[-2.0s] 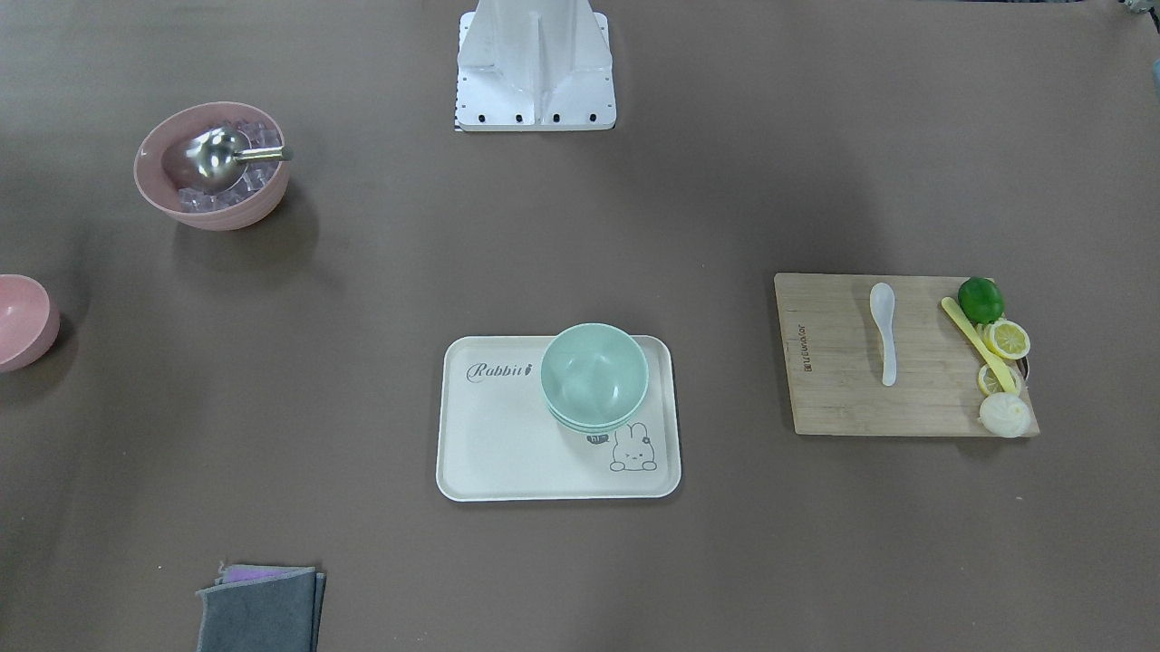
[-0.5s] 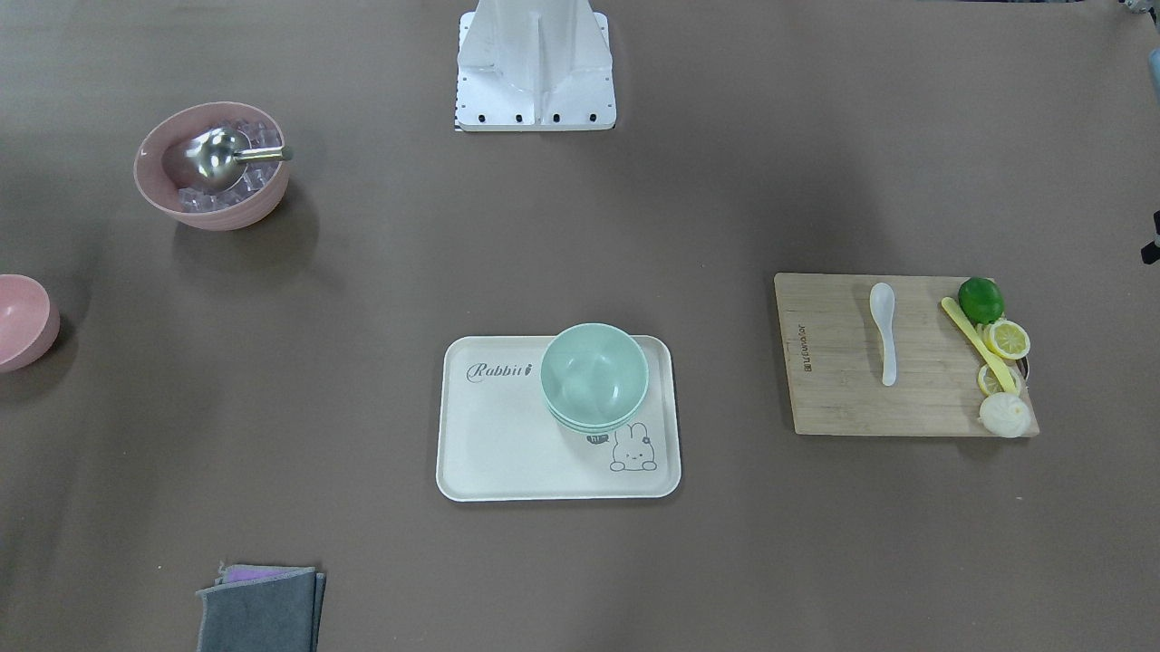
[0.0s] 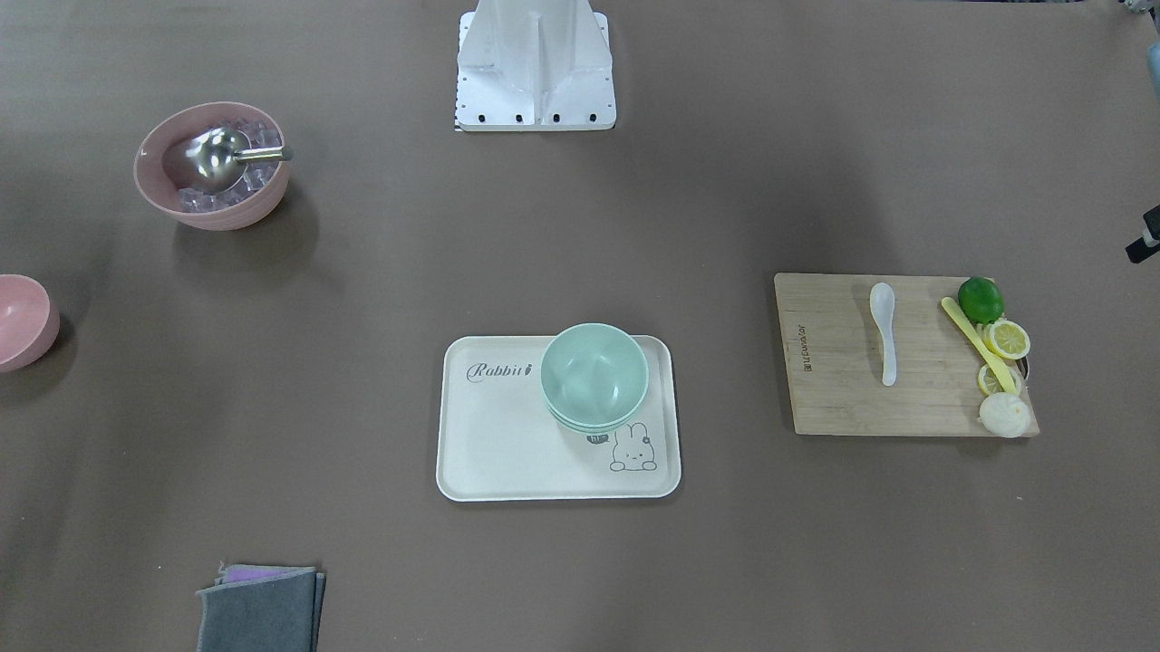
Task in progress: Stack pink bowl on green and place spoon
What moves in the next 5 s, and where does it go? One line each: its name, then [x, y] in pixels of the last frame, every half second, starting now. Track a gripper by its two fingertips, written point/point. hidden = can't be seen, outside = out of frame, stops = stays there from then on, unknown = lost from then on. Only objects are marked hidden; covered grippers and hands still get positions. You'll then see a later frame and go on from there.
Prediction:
small pink bowl: [4, 324] [4, 324] [4, 324] [4, 324] [4, 324] [15, 332] [27, 341] [68, 353] [210, 375] [338, 381] [437, 356]
robot's left gripper: outside/[1133, 258] outside/[1131, 260] outside/[1114, 263] outside/[1104, 267] outside/[1102, 270] outside/[1101, 270] [1156, 285]/[1087, 280] [1048, 304]/[980, 303] [961, 327]/[903, 323] [927, 344]/[882, 338] [907, 346]/[879, 342]
robot's right gripper: outside outside outside outside outside outside outside [4, 368]/outside [141, 407]/[137, 407] [319, 389]/[315, 390] [441, 359]/[437, 359]

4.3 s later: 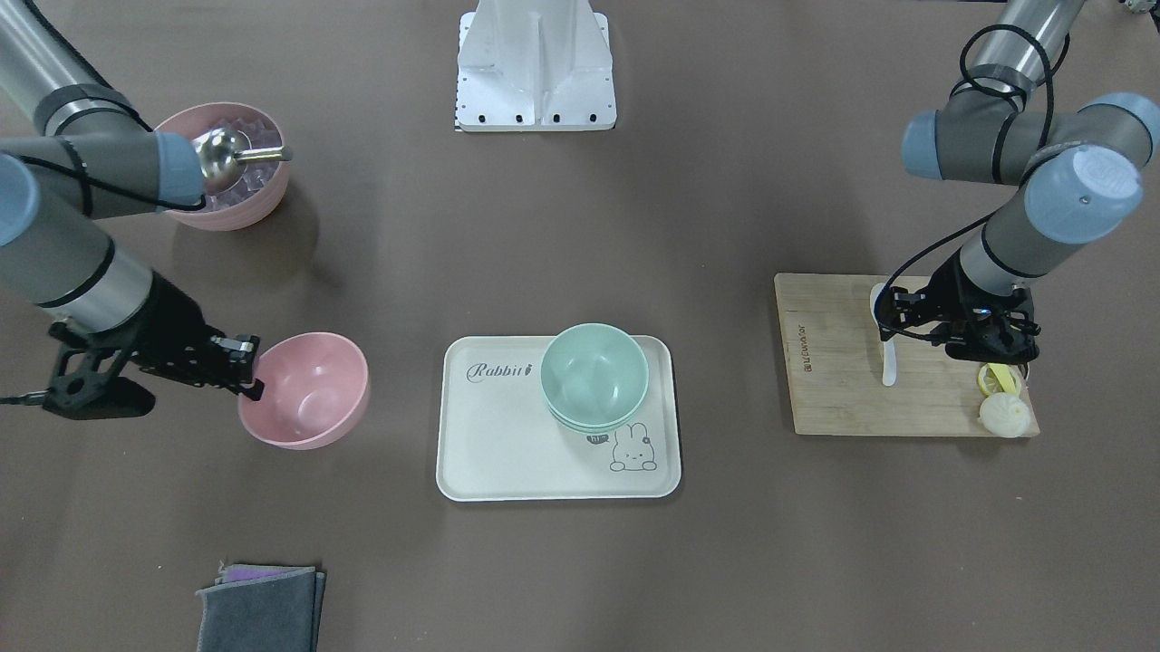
small pink bowl: [304, 389] [404, 365] [504, 340] [577, 327] [584, 345] [591, 362] stops
white spoon: [884, 330] [884, 330] [884, 330] [868, 331] [810, 335] [753, 339] [662, 364] [610, 390] [600, 397] stops
robot's left gripper: [932, 339]/[884, 334] [916, 346]/[879, 342] [900, 346]/[878, 343] [885, 347]/[875, 345] [857, 344]/[847, 342] [778, 355]/[767, 354] [672, 374]/[660, 374] [602, 389]/[589, 389] [718, 358]/[661, 355] [972, 328]/[894, 317] outside/[1094, 275]
robot's right gripper: [264, 396]/[261, 396] [409, 369]/[406, 369] [490, 343]/[486, 343] [538, 328]/[534, 327] [556, 353]/[552, 353] [562, 358]/[547, 355] [527, 342]/[462, 332] [357, 366]/[291, 359] [262, 392]/[194, 383] [68, 401]/outside outside

